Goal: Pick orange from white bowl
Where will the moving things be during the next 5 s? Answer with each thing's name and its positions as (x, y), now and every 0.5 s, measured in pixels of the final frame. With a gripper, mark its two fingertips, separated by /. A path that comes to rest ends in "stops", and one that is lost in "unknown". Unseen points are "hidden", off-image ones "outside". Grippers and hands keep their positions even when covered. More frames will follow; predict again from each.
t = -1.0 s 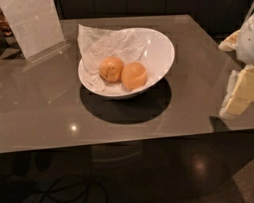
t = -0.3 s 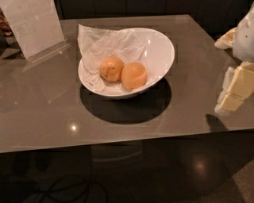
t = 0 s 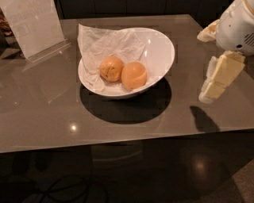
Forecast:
robot gripper: (204, 100)/(198, 38) (178, 84)/(170, 29) (156, 74)/(145, 25) (154, 74)/(144, 26) (150, 75)/(143, 29) (146, 74)/(140, 36) (142, 76)/(137, 40) (138, 80)/(131, 44) (132, 84)/(125, 52) (131, 87)/(125, 56) (132, 89)/(127, 61)

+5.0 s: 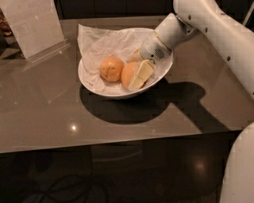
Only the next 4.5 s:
smooth orange: (134, 76) (134, 76) (134, 78) (136, 78) (137, 78) (137, 66) (137, 52) (137, 50) (139, 42) (140, 42)
wrinkled orange: (112, 69) (112, 69) (112, 71) (112, 73) (112, 74) (113, 75) (116, 75) stops
white bowl: (127, 63) (127, 64) (127, 64) (127, 65) (128, 65) (130, 65) (132, 64) stops
white paper liner: (114, 59) (114, 59) (114, 61) (115, 64) (115, 65) (117, 66) (119, 66) stops
robot gripper: (132, 89)/(127, 61) (131, 90)/(128, 64) (129, 88)/(129, 66) (131, 88)/(130, 66) (131, 88)/(131, 66) (131, 76)/(132, 54) (131, 61)/(133, 40) (131, 60)/(133, 37) (133, 56)/(133, 26) (132, 57)/(131, 22)

